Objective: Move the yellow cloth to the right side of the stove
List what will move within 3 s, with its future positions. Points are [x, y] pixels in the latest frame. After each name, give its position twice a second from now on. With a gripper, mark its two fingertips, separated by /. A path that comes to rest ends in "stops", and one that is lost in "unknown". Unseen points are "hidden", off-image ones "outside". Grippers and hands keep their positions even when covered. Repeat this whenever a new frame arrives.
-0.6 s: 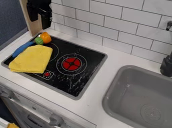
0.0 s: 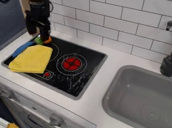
yellow cloth: [32, 60] [32, 60] [32, 61] [35, 62] [52, 65] [72, 68] [79, 71]
black robot gripper: [32, 34]/[45, 41] [31, 42]/[43, 50] [29, 50]/[42, 58] [31, 57]/[43, 66] [50, 61]/[61, 70] [71, 64]/[80, 74] [78, 65]/[87, 77]

